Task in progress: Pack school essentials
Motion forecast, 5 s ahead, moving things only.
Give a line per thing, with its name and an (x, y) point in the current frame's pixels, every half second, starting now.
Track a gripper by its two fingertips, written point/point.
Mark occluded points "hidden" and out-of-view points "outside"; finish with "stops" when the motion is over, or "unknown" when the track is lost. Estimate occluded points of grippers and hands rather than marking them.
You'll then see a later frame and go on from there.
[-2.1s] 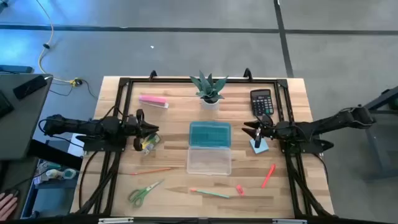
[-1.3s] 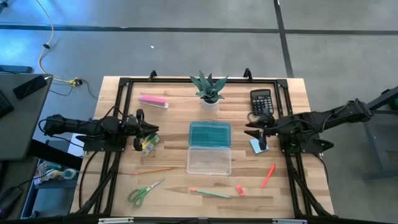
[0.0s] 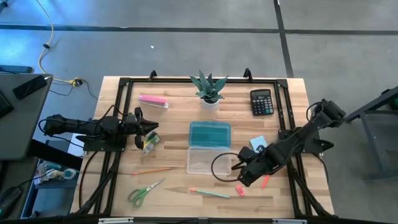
robot's right gripper: (244, 171)/(248, 166) (242, 183)/(248, 177) (240, 189)/(245, 184) (238, 193)/(243, 188) (239, 192)/(244, 188) (241, 189)/(244, 186) (242, 187)/(245, 183) (241, 187)/(243, 185) (237, 188)/(239, 185) (221, 172)/(222, 169) (214, 161)/(214, 158)

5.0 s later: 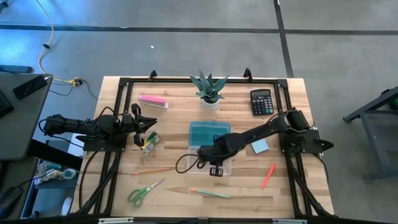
orange pencil: (152, 171) (152, 171) (152, 171) (152, 171) (152, 171) (152, 171) (152, 171) (152, 171) (151, 171) (156, 168) (170, 165)
robot's left gripper: (157, 120)/(157, 121) (158, 121)/(158, 122) (156, 115)/(158, 122) (156, 115)/(157, 121) (154, 136)/(154, 142) (143, 161)/(143, 167) (133, 173)/(134, 178) (133, 172)/(134, 177) (133, 173)/(134, 177) (135, 175)/(135, 175) (144, 176)/(144, 176)
robot's right gripper: (214, 161)/(214, 158) (219, 163)/(219, 159) (220, 155)/(220, 148) (220, 144)/(220, 137) (228, 128)/(230, 121) (230, 124)/(232, 117) (230, 125)/(232, 118) (230, 126)/(232, 119) (230, 127)/(232, 120) (234, 129)/(236, 122) (235, 129)/(237, 122)

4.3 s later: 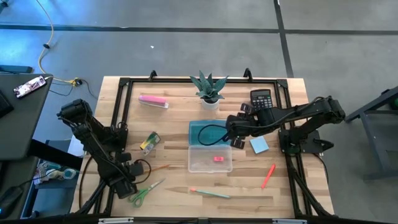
orange pencil: (151, 170) (164, 166) (178, 163) (189, 160) (198, 158) (208, 156) stops
robot's left gripper: (134, 175)/(134, 175) (140, 175)/(140, 176) (157, 172)/(157, 172) (188, 160)/(188, 161) (195, 163)/(195, 163) (194, 165)/(194, 166) (194, 163)/(194, 166) (194, 161)/(194, 164) (185, 159)/(185, 161) (172, 165)/(173, 167) (171, 168)/(171, 170)
robot's right gripper: (232, 128)/(235, 122) (234, 129)/(236, 122) (235, 129)/(237, 122) (235, 129)/(238, 122) (235, 129)/(237, 122) (235, 129)/(237, 122) (235, 129)/(237, 122) (234, 133)/(237, 127) (229, 145)/(231, 138) (234, 158)/(236, 151) (246, 167)/(249, 160)

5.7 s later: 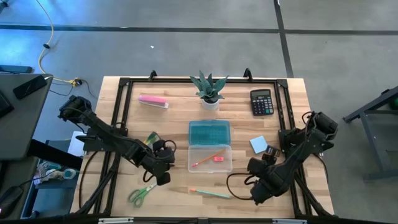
red pen: hidden (268, 176) (269, 177) (271, 180) hidden hidden hidden (243, 182) (227, 166) (214, 157) (212, 160)
robot's left gripper: (174, 163)/(174, 165) (175, 161)/(175, 163) (175, 161)/(175, 163) (175, 161)/(175, 163) (175, 161)/(175, 163) (175, 161)/(175, 163) (173, 165)/(174, 167) (171, 167)/(171, 169) (171, 167)/(171, 169) (171, 166)/(171, 170) (178, 171)/(178, 176)
robot's right gripper: (261, 165)/(264, 158) (268, 162)/(269, 155) (272, 178)/(271, 171) (271, 181)/(270, 174) (269, 181)/(267, 175) (270, 181)/(268, 177) (268, 180)/(268, 179) (250, 186)/(250, 185) (216, 165)/(216, 165) (211, 157)/(211, 156) (211, 159)/(211, 157)

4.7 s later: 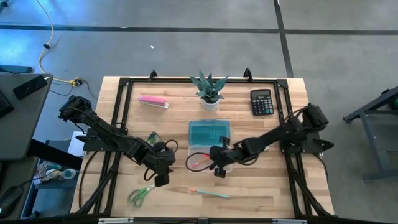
teal pencil: (210, 194) (210, 194) (210, 194) (210, 194) (210, 194) (210, 194) (210, 194) (216, 188) (211, 172) (207, 159) (208, 159)
robot's left gripper: (172, 166)/(173, 171) (180, 175)/(179, 181) (187, 181)/(185, 187) (190, 188)/(189, 193) (195, 189)/(194, 194) (194, 188)/(193, 193) (194, 190)/(194, 191) (200, 187)/(200, 188) (200, 170)/(200, 171) (193, 160)/(193, 160) (194, 163)/(195, 165)
robot's right gripper: (211, 158)/(211, 157) (211, 160)/(212, 156) (210, 155)/(211, 148) (211, 140)/(213, 134) (214, 144)/(216, 138) (216, 144)/(217, 138) (222, 141)/(224, 135) (233, 135)/(235, 129) (240, 135)/(242, 128) stops

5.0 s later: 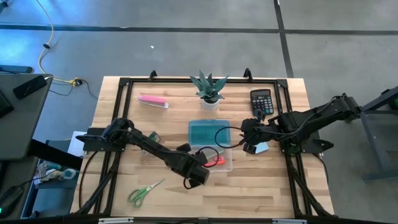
robot's left gripper: (194, 163)/(195, 165) (193, 164)/(194, 169) (185, 164)/(186, 169) (168, 184)/(170, 189) (146, 186)/(150, 195) (139, 191)/(143, 197) (135, 195)/(139, 200) (135, 195)/(139, 201) (135, 195)/(139, 201) (134, 197)/(138, 202) (136, 199)/(137, 201)

